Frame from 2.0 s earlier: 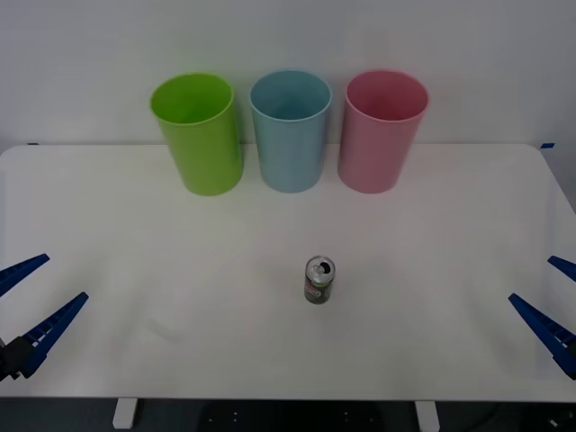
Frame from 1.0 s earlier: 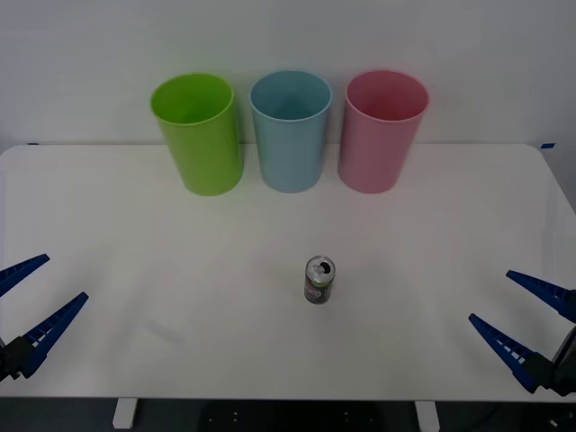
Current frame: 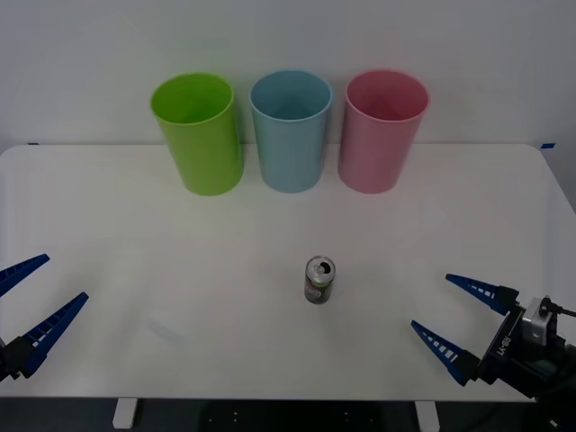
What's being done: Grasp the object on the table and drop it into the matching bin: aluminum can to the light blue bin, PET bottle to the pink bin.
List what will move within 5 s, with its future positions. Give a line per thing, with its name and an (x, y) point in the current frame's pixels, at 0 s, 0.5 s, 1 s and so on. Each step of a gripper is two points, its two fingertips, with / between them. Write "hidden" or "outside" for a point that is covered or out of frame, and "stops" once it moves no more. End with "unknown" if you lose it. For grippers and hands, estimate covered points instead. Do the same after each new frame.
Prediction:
black aluminum soda can: (319, 280) (319, 280) (319, 280) (319, 280) (319, 280) (319, 280) (320, 277) (322, 271) (325, 266) (333, 248) (348, 214)
robot's right gripper: (419, 321)/(450, 278) (380, 322)/(411, 281) (347, 315)/(380, 277) (322, 308)/(357, 271) (304, 302)/(340, 267) (292, 292)/(330, 259) (292, 287)/(323, 261) (306, 274)/(309, 272) (309, 263)/(311, 262) (318, 239)/(321, 237) (333, 203)/(336, 202)

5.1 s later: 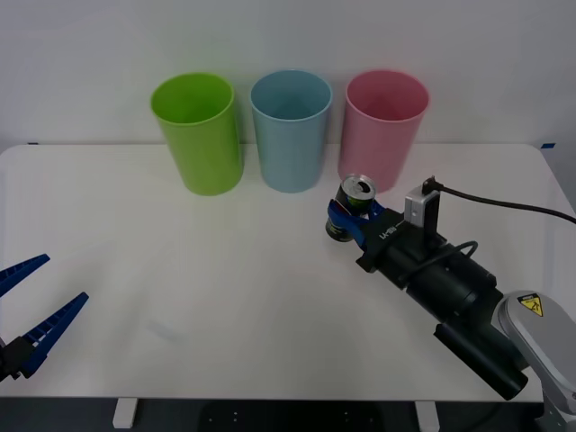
black aluminum soda can: (350, 209) (364, 172) (368, 121) (357, 86) (338, 63) (318, 48) (299, 44) (296, 47) (295, 87) hidden hidden
robot's right gripper: (335, 198)/(338, 196) (349, 160)/(352, 158) (352, 104)/(355, 103) (347, 59)/(350, 58) (328, 40)/(331, 39) (302, 38)/(304, 37) (286, 34)/(289, 33) (283, 34)/(286, 33) (270, 38)/(300, 29) (266, 48)/(312, 35) (281, 63)/(327, 47)

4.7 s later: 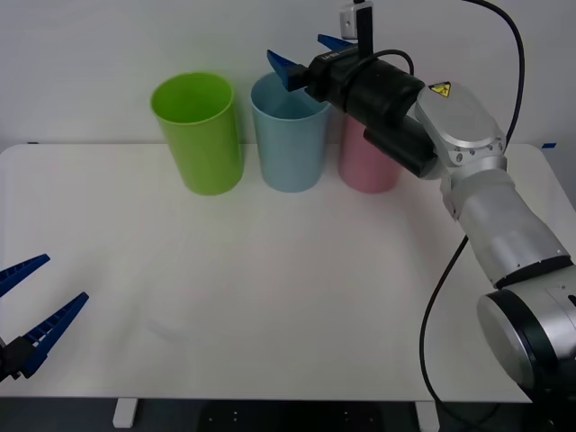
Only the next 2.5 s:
robot's right gripper: (270, 51)/(316, 38) (290, 72)/(336, 54) (320, 114)/(366, 89) (351, 169)/(396, 136) (386, 214)/(428, 173) (419, 261)/(458, 216)

